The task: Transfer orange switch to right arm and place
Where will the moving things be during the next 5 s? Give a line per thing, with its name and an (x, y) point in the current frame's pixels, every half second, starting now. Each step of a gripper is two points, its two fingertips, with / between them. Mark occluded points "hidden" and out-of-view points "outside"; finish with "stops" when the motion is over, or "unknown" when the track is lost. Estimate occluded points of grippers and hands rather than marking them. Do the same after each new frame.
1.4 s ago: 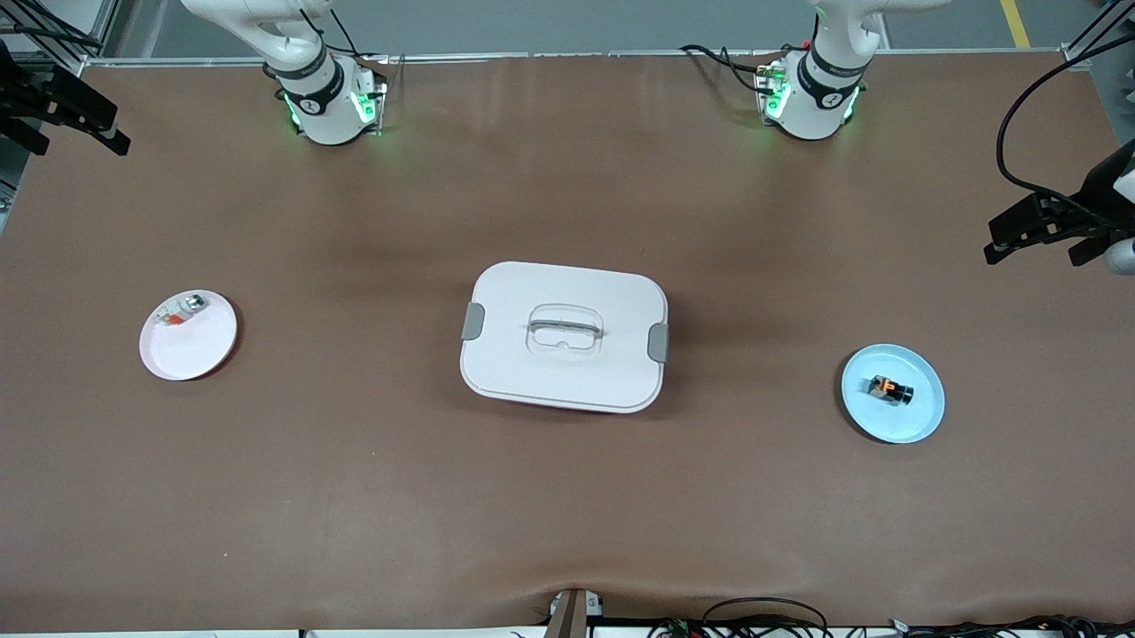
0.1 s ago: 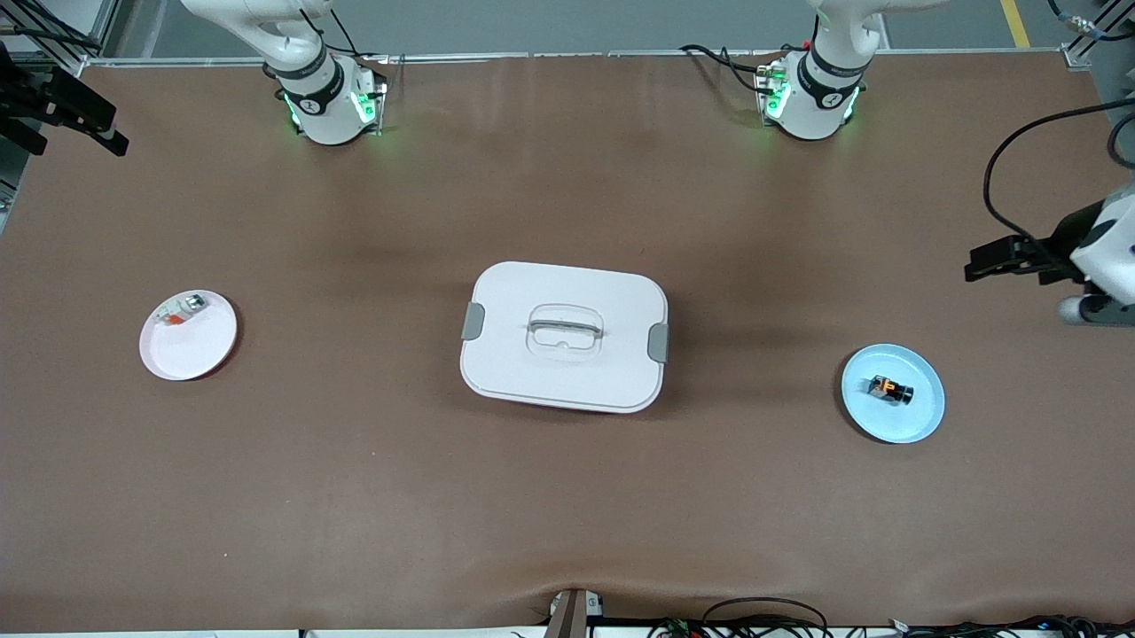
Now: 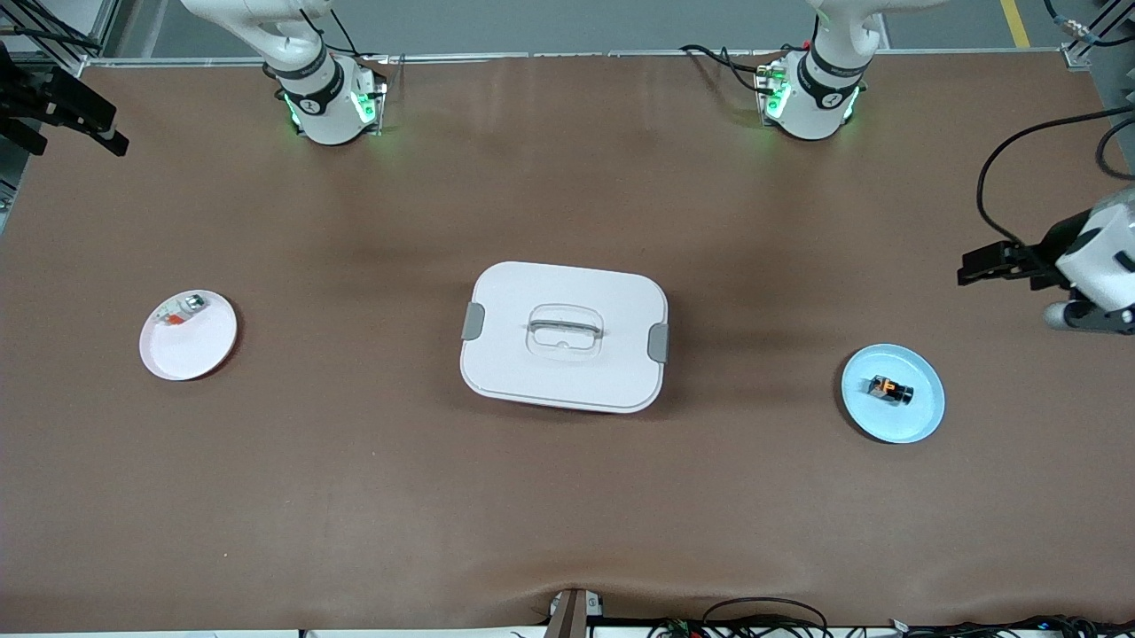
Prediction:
robot's left gripper: (962, 279)/(1029, 283) (930, 306)/(992, 320) (905, 325)/(964, 342) (897, 341)/(951, 362) (889, 346)/(939, 369) (885, 360)/(934, 385) (878, 372)/(926, 396) (871, 377)/(919, 398) (867, 381)/(914, 401) stops

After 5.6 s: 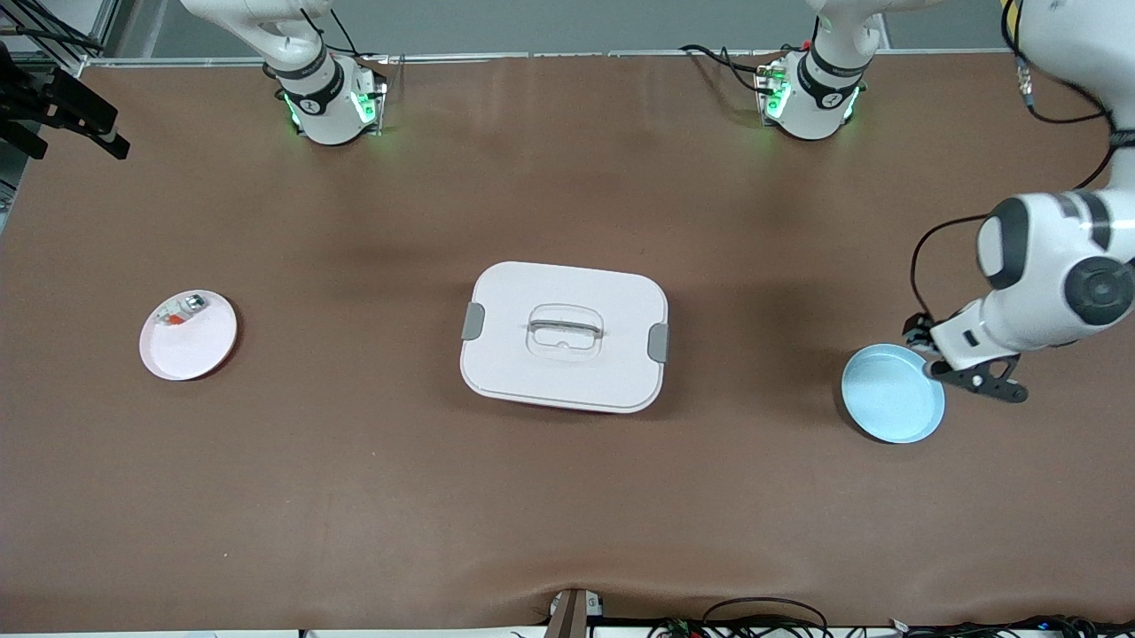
orange and black switch: (919, 333) (890, 293) (831, 252) (757, 222) (691, 208) (587, 199) (525, 222) (505, 231) stops
robot's left gripper: (912, 338)/(953, 351) (901, 291)/(943, 303) (820, 262)/(861, 266) (744, 218)/(783, 212) (681, 222)/(708, 192) (572, 215)/(590, 175) (519, 239)/(533, 198) (500, 249)/(511, 207) (492, 252)/(503, 211) stops
robot's right gripper: (47, 152)/(124, 152) (46, 153)/(123, 153) (35, 158)/(113, 158) (31, 158)/(110, 158) (97, 174)/(167, 163) (197, 186)/(251, 167) (271, 193)/(317, 179) (375, 201)/(421, 188) (433, 202)/(479, 187) (449, 220)/(497, 203) (465, 245)/(513, 231)

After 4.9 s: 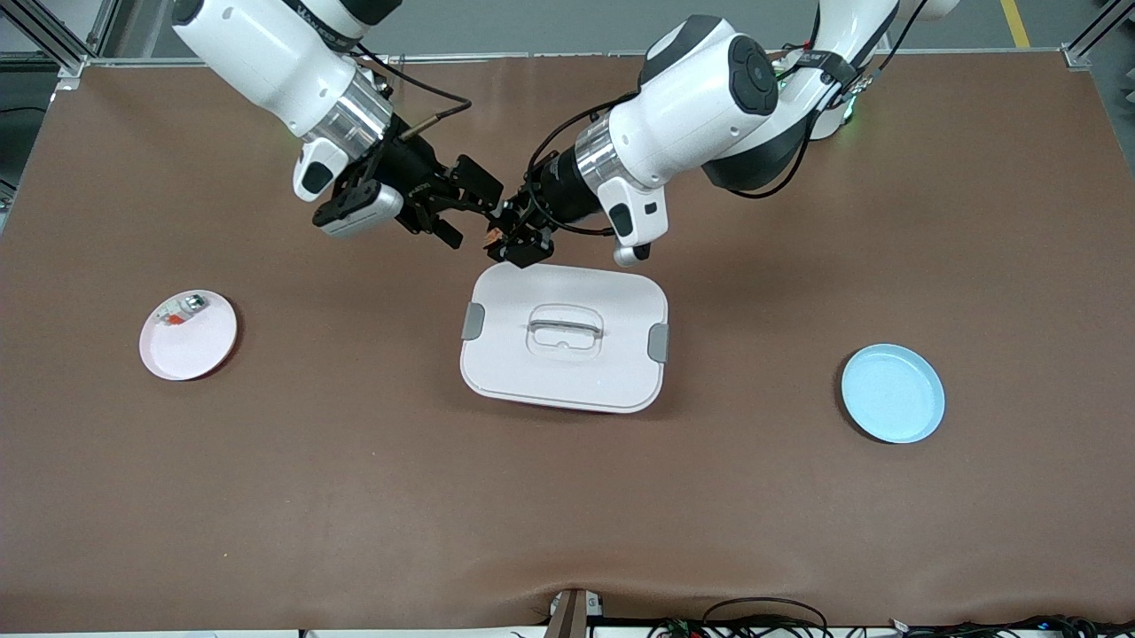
orange and black switch: (497, 234) (497, 234) (497, 234) (497, 234) (496, 236) (489, 243) (463, 251) (419, 260) (347, 273) (273, 287) (226, 294)
robot's left gripper: (493, 254)/(503, 213) (493, 254)/(503, 213) (492, 255)/(503, 214) (492, 255)/(503, 215) (496, 263)/(510, 209) (505, 272)/(518, 218) (579, 285)/(597, 233) (635, 296)/(656, 247) (693, 287)/(732, 250) (763, 277)/(817, 268) (865, 265)/(925, 264)
robot's right gripper: (462, 243)/(510, 229) (472, 248)/(520, 234) (492, 248)/(517, 239) (494, 247)/(516, 240) (494, 250)/(516, 243) (488, 256)/(510, 247) (465, 263)/(488, 251) (416, 269)/(439, 255) (341, 285)/(361, 265) (268, 302)/(284, 278) (219, 309)/(230, 286)

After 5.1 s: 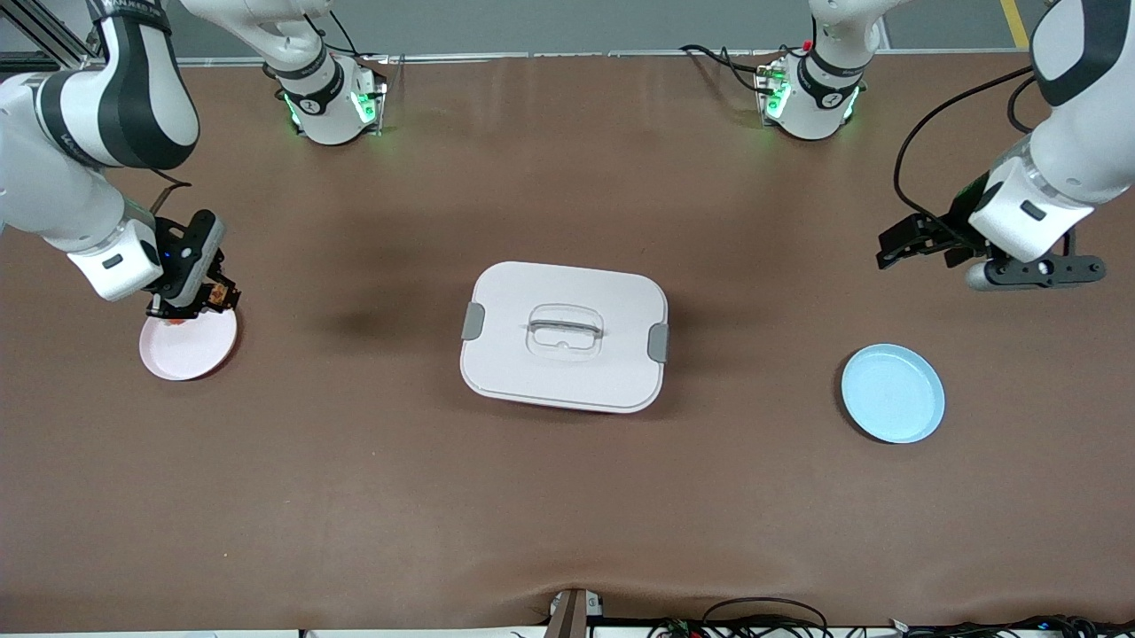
orange and black switch: (215, 296) (187, 301) (186, 308) (186, 314) (186, 320) (192, 327) (196, 331) stops
robot's left gripper: (880, 263)/(943, 262) (924, 255)/(990, 252) (937, 251)/(1005, 249) (941, 245)/(1008, 243) (943, 243)/(1011, 241) (949, 240)/(1020, 239) (947, 229)/(1020, 228) (968, 233)/(1043, 230) stops
robot's right gripper: (217, 309)/(227, 287) (189, 312)/(196, 291) (168, 315)/(175, 295) (180, 327)/(186, 308) (185, 334)/(192, 315) (193, 337)/(200, 319) (197, 340)/(203, 322) (199, 344)/(204, 326) (199, 346)/(205, 326) (189, 357)/(201, 315) (172, 349)/(188, 305)

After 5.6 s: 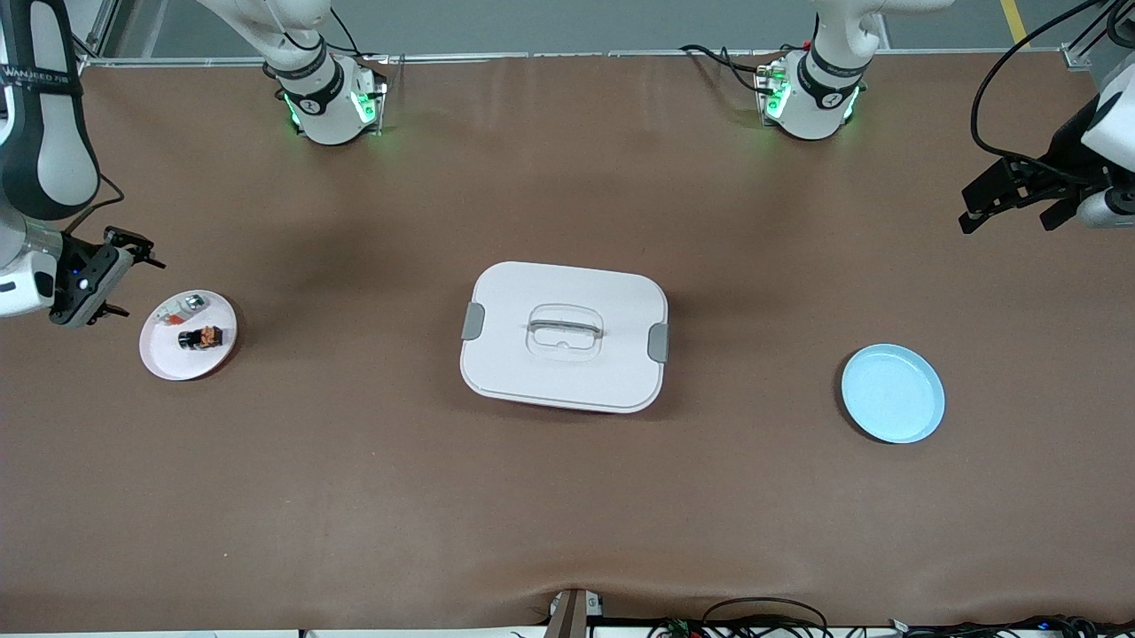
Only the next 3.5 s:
robot's right gripper: (123, 310)/(157, 266) (99, 272)/(146, 235) (89, 252)/(150, 227) (44, 220)/(115, 209) (54, 207)/(120, 196) (32, 199)/(103, 185) (28, 190)/(101, 177) (34, 167)/(105, 163)

